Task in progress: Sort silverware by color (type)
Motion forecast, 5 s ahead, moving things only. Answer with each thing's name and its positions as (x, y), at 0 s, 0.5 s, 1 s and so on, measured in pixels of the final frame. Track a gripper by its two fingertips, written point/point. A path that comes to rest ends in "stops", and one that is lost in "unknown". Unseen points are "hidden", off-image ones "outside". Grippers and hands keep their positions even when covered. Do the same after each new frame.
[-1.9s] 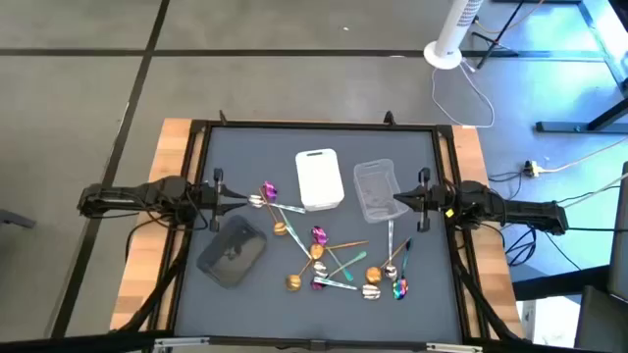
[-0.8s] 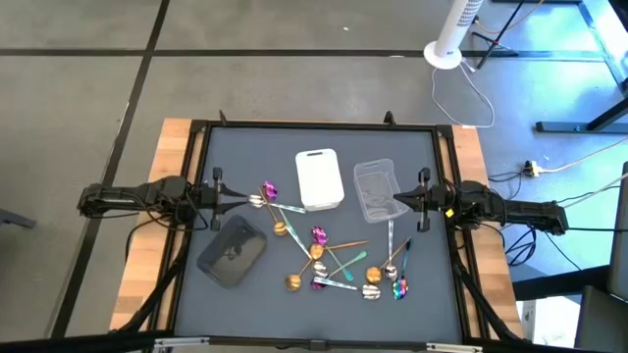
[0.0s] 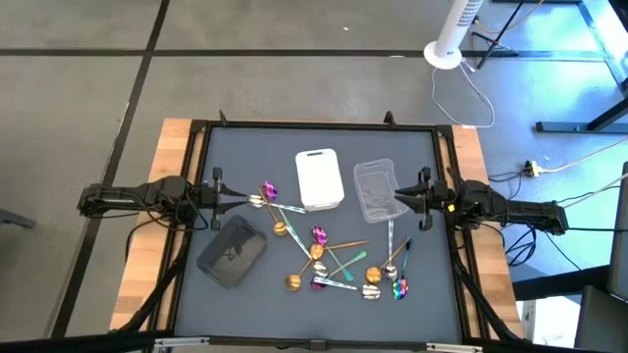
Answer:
robot's right gripper: (395, 197)/(395, 192) (398, 195)/(399, 176) (408, 191)/(408, 173) (396, 207)/(394, 193) (388, 223)/(399, 216) (390, 243)/(404, 234) (383, 248)/(397, 239) (382, 249)/(396, 240) (383, 250)/(395, 242) (387, 247)/(391, 245) (388, 246)/(389, 245)

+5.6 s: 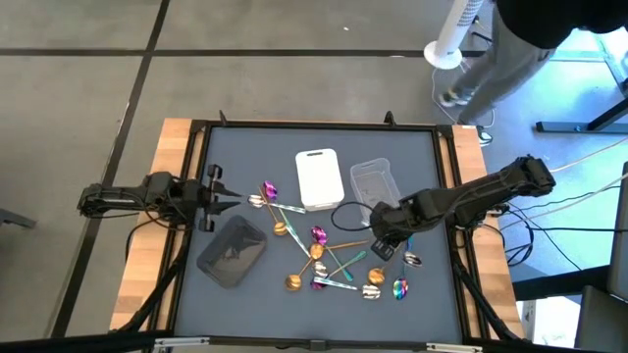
silver spoon: (395, 244) (386, 219) (376, 190) (371, 186) (371, 187) (372, 187) (372, 188) (374, 192) stops
robot's left gripper: (241, 197)/(240, 203) (241, 193)/(240, 198) (252, 192)/(251, 197) (265, 186)/(265, 191) (287, 193)/(287, 198) (292, 197)/(292, 202) (292, 197)/(292, 202) (295, 186)/(295, 192) (301, 181)/(301, 186) (294, 192)/(294, 197) (294, 202)/(294, 206)
robot's right gripper: (383, 241)/(384, 240) (376, 220)/(376, 219) (362, 183)/(363, 182) (365, 182)/(365, 181) (365, 181)/(365, 181) (365, 181)/(365, 181) (363, 183)/(367, 179) (362, 180)/(368, 173) (377, 169)/(383, 161) (388, 165)/(394, 158) (387, 169)/(392, 161)

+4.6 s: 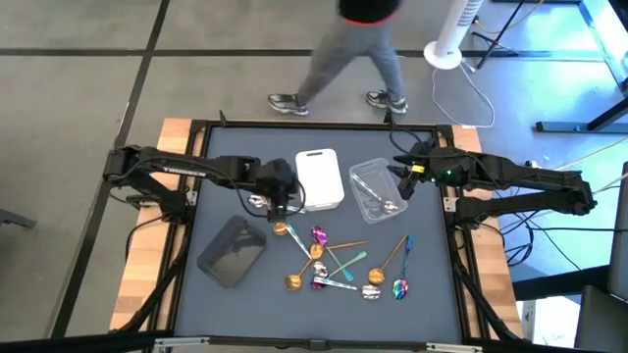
robot's left gripper: (294, 194)/(294, 199) (293, 203)/(293, 208) (293, 206)/(292, 211) (293, 205)/(293, 210) (293, 205)/(293, 210) (288, 205)/(288, 209) stops

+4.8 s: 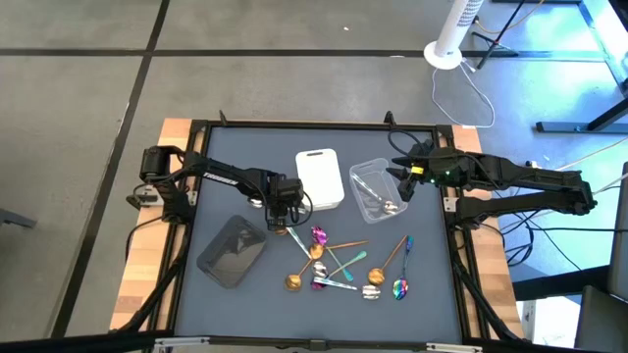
silver spoon: (274, 205) (274, 206) (274, 207) (282, 209) (305, 208) (333, 203) (362, 198) (376, 188) stops
robot's left gripper: (285, 207)/(285, 211) (285, 208)/(285, 210) (287, 207)/(287, 208) (291, 209)/(291, 211) (311, 215)/(311, 217) (341, 206)/(340, 208) (366, 190)/(366, 192) (382, 177)/(382, 178) (377, 180)/(379, 182) (375, 180)/(379, 185) (376, 174)/(381, 182)
robot's right gripper: (387, 169)/(392, 161) (387, 169)/(392, 161) (388, 170)/(393, 162) (388, 170)/(393, 162) (388, 169)/(393, 162) (388, 170)/(393, 162) (387, 173)/(391, 165) (388, 177)/(391, 169) (389, 176)/(392, 168) (389, 177)/(393, 169) (388, 182)/(391, 174)

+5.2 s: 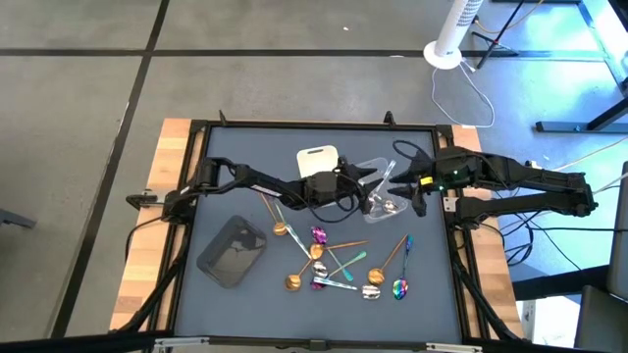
gold spoon: (386, 264) (386, 264) (386, 264) (386, 264) (386, 264) (386, 264) (386, 266) (385, 266) (375, 259) (361, 238) (347, 210)
robot's left gripper: (377, 170)/(382, 179) (365, 177)/(367, 188) (332, 184)/(333, 195) (321, 205)/(320, 217) (320, 214)/(319, 225) (319, 216)/(319, 228) (319, 216)/(318, 228) (312, 216)/(310, 228) (298, 221)/(298, 231) (306, 232)/(305, 242) (306, 234)/(306, 245)
robot's right gripper: (388, 191)/(390, 183) (391, 213)/(389, 204) (392, 254)/(388, 244) (390, 275)/(386, 265) (387, 272)/(383, 262) (388, 268)/(384, 259) (386, 265)/(384, 262) (383, 264)/(383, 264) (380, 258)/(380, 258) (352, 221)/(351, 220) (330, 178)/(330, 177)

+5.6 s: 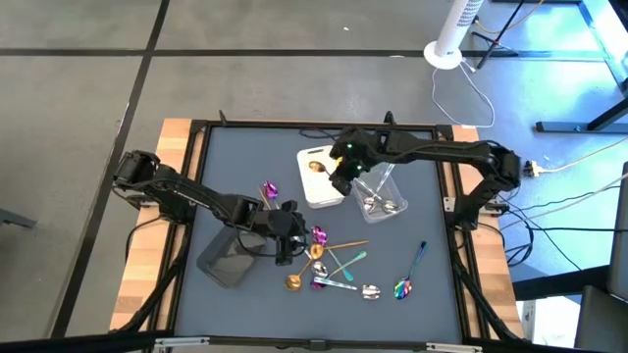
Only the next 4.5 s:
robot's right gripper: (330, 180)/(330, 180) (327, 190)/(327, 189) (326, 189)/(326, 187) (328, 178)/(329, 177) (326, 180)/(330, 175) (329, 176)/(333, 171) (355, 171)/(358, 164) (365, 202)/(366, 193) (363, 227)/(363, 218) (364, 235)/(363, 226)

